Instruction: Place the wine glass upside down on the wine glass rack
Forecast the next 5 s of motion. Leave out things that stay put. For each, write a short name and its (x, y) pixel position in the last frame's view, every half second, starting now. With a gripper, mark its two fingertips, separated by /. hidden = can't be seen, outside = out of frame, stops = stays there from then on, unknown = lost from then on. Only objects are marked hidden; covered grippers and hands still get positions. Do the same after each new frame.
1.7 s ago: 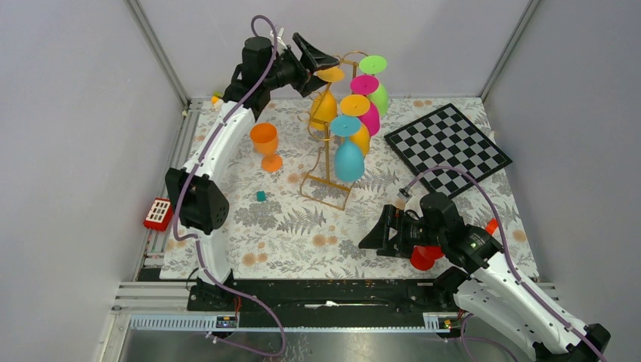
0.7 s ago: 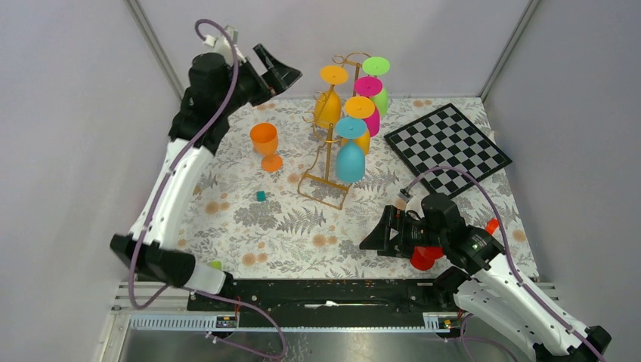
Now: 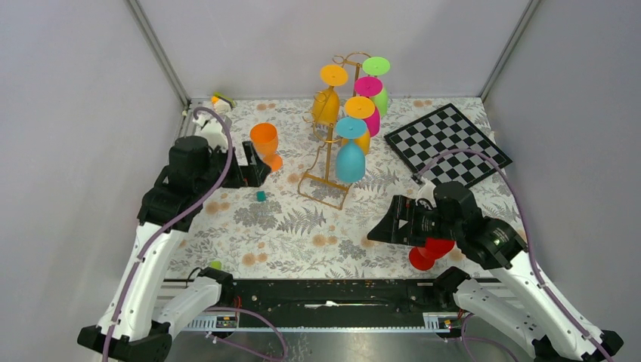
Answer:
red wine glass: (433, 247) (433, 247) (433, 247) (433, 247) (433, 247) (433, 247) (433, 247) (430, 244) (416, 247) (397, 250) (385, 252)
robot's left gripper: (241, 168)/(270, 168) (250, 203)/(275, 201) (245, 208)/(270, 205) (246, 215)/(271, 212) (247, 216)/(271, 213) (247, 218)/(272, 215) (247, 219)/(272, 215) (254, 222)/(277, 217) (275, 235)/(291, 226) (298, 243)/(315, 237) (313, 250)/(329, 246)
robot's right gripper: (368, 235)/(388, 238) (384, 232)/(411, 230) (398, 240)/(427, 238) (418, 249)/(447, 249) (410, 240)/(434, 239) (415, 246)/(424, 245) (419, 247)/(419, 247) (418, 243)/(418, 243) (408, 246)/(408, 246) (388, 249)/(388, 249) (381, 249)/(381, 249)

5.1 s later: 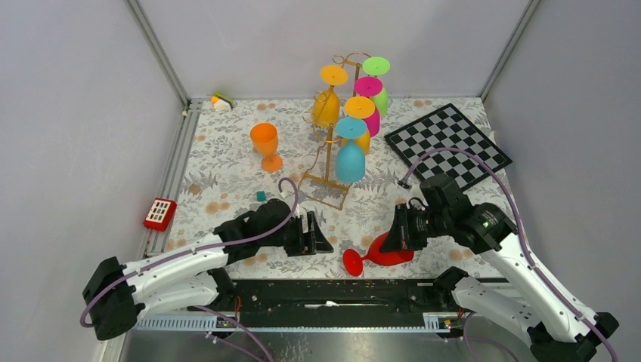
red wine glass: (383, 252) (378, 250) (377, 250) (376, 249) (367, 245) (339, 233) (324, 229) (317, 234) (313, 241) (314, 241) (328, 237)
robot's left gripper: (316, 252)/(332, 249) (329, 255)/(342, 253) (345, 262)/(347, 261) (346, 257)/(346, 257) (334, 251)/(334, 251) (304, 229)/(304, 229) (286, 205)/(286, 205) (287, 201)/(288, 202) (293, 203)/(293, 203) (309, 211)/(309, 212) (328, 218)/(328, 219)
robot's right gripper: (381, 250)/(381, 250) (377, 248)/(377, 248) (376, 248)/(376, 248) (375, 249)/(379, 249) (371, 248)/(392, 250) (384, 246)/(407, 245) (384, 245)/(408, 245) (382, 244)/(407, 244) (372, 239)/(393, 242) (358, 231)/(370, 240) (352, 222)/(355, 234)

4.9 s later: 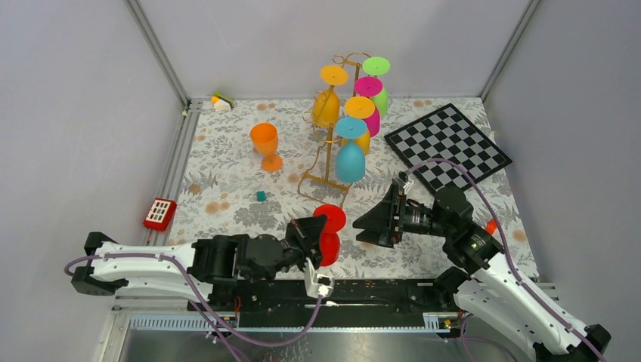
red wine glass: (327, 237) (338, 236) (344, 241) (351, 246) (360, 249) (371, 248) (374, 249) (372, 247) (364, 244) (358, 238) (355, 236)
robot's left gripper: (326, 218)/(326, 218) (341, 223)/(340, 223) (345, 221)/(341, 229) (347, 216)/(341, 241) (340, 231)/(345, 267) (337, 246)/(356, 277) (325, 231)/(349, 246) (333, 241)/(346, 241) (353, 244)/(356, 243) stops
robot's right gripper: (353, 223)/(356, 236) (348, 225)/(349, 229) (349, 230)/(349, 230) (354, 241)/(354, 241) (360, 244)/(360, 244) (366, 246)/(366, 246) (369, 249)/(369, 249) (369, 249)/(369, 249) (361, 241)/(361, 241) (361, 239)/(361, 239) (356, 236)/(365, 244)

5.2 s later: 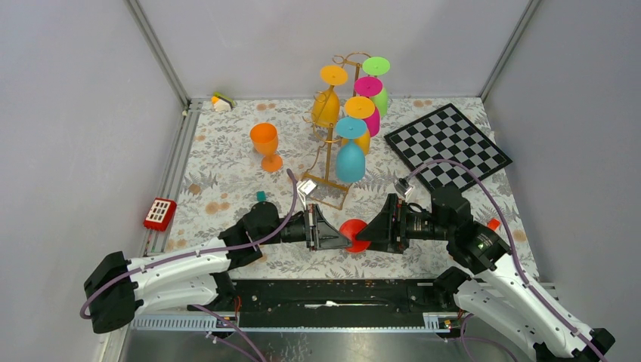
red wine glass: (355, 236) (341, 227) (322, 218) (304, 209) (289, 192) (282, 163) (279, 134) (284, 123) (286, 116) (290, 110) (302, 107)
robot's left gripper: (352, 242)/(352, 242) (339, 233)/(339, 233) (318, 223)/(318, 223) (305, 215)/(305, 215) (293, 195)/(293, 195) (285, 163)/(285, 163) (283, 132)/(283, 132) (284, 117)/(284, 116) (285, 110)/(285, 110) (291, 99)/(291, 98) (306, 97)/(306, 97)
robot's right gripper: (356, 237)/(366, 245) (360, 242)/(375, 249) (368, 243)/(385, 248) stops

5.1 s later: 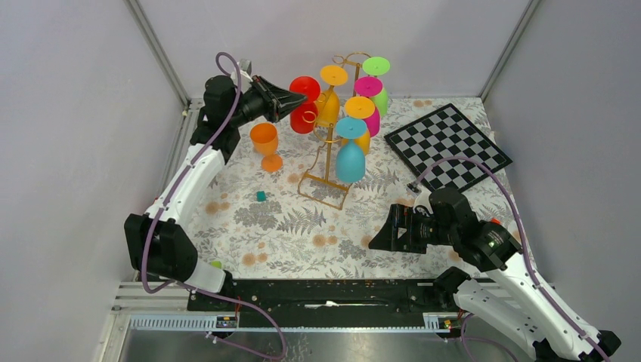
red wine glass: (304, 107) (305, 105) (306, 104) (308, 107) (311, 107) (315, 109) (318, 113) (319, 118) stops
robot's left gripper: (305, 96)/(305, 96) (307, 93)/(307, 93) (307, 89)/(307, 89) (310, 93)/(310, 93) (313, 92)/(313, 91) (317, 94)/(317, 94) (319, 97)/(320, 93) (316, 109)/(321, 87) (294, 111)/(303, 87) (258, 134)/(275, 117) (253, 158)/(275, 148)

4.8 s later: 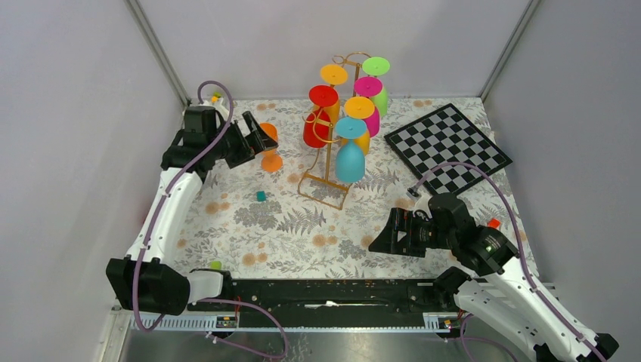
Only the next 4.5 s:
orange wine glass: (265, 144) (265, 144) (265, 144) (264, 146) (257, 154) (257, 161) (275, 188) (293, 214) (310, 231) (326, 238)
robot's left gripper: (254, 156)/(276, 143) (255, 141)/(278, 136) (263, 140)/(282, 140) (264, 145)/(275, 146) (268, 152)/(268, 152) (264, 156)/(264, 156) (264, 186)/(265, 186) (290, 219)/(290, 219) (313, 227)/(314, 227) (327, 235)/(328, 235)
robot's right gripper: (369, 247)/(389, 250) (370, 248)/(389, 251) (369, 249)/(390, 252) (370, 249)/(390, 252) (370, 250)/(391, 253) (371, 250)/(391, 253) (371, 250)/(391, 253) (369, 251)/(388, 256) (366, 256)/(382, 262) (364, 255)/(376, 261)

